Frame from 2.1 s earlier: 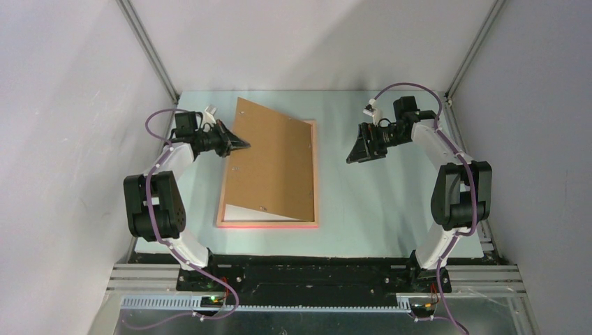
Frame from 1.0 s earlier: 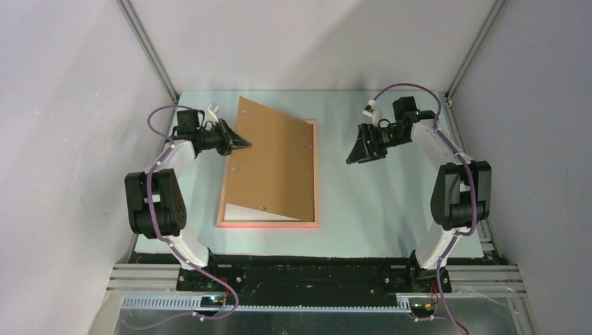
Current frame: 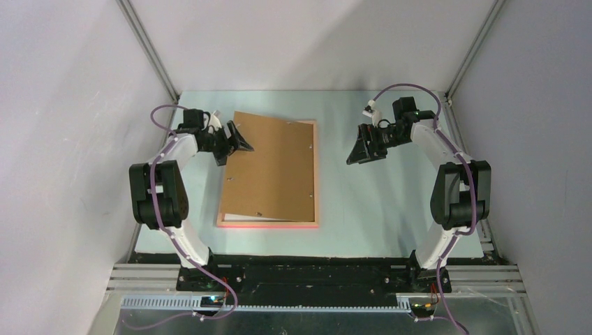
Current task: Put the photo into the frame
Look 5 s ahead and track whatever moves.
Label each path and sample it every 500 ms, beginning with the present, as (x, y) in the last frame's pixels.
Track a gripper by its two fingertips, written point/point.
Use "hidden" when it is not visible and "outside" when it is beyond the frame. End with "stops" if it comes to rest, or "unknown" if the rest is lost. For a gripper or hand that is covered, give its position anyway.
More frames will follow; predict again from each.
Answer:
brown backing board: (270, 167) (271, 171) (271, 172) (271, 172) (272, 172) (275, 173) (282, 174) (298, 178) (314, 187) (319, 191) (321, 192)
pink wooden picture frame: (271, 173) (271, 173) (271, 173) (271, 173) (272, 173) (275, 173) (282, 175) (298, 179) (314, 188) (319, 192) (321, 193)
robot's left gripper: (239, 160)/(253, 150) (229, 165)/(247, 155) (220, 163)/(240, 154) (219, 164)/(236, 159) (225, 168)/(234, 165) (232, 168)/(235, 167) (236, 170)/(239, 169) (255, 174)/(258, 173) (270, 181)/(273, 180) (275, 183)/(276, 183) (276, 184)/(278, 184)
robot's right gripper: (347, 162)/(358, 162) (347, 162)/(358, 162) (345, 164)/(357, 162) (327, 168)/(341, 162) (319, 172)/(334, 168) (311, 171)/(323, 168) (322, 169)/(326, 168) (342, 174)/(346, 173) (359, 185)/(362, 185) (355, 182)/(369, 181) (360, 166)/(373, 166)

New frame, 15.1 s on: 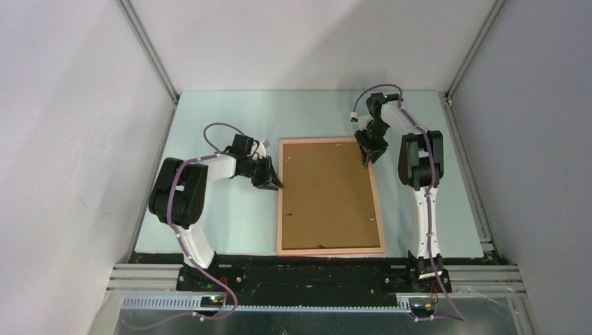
robot's right gripper: (366, 165)/(371, 163) (366, 163)/(371, 161) (366, 162)/(371, 160) (367, 158)/(372, 155) (363, 153)/(372, 150) (364, 158)/(373, 156) (367, 159)/(374, 157) (369, 155)/(376, 153) (368, 160)/(374, 158) (370, 154)/(376, 151) (369, 155)/(376, 152)

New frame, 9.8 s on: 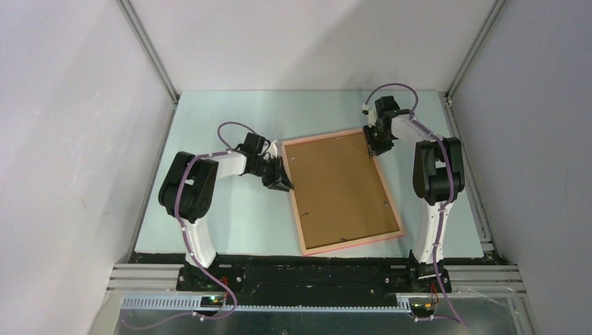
robot's right gripper: (370, 156)/(375, 154) (371, 151)/(376, 150) (371, 153)/(376, 151) (370, 153)/(375, 151) (366, 153)/(374, 151) (367, 155)/(374, 152) (368, 154)/(374, 152) (369, 153)/(374, 152) (371, 153)/(374, 152) (365, 156)/(375, 154) (370, 173)/(384, 170)

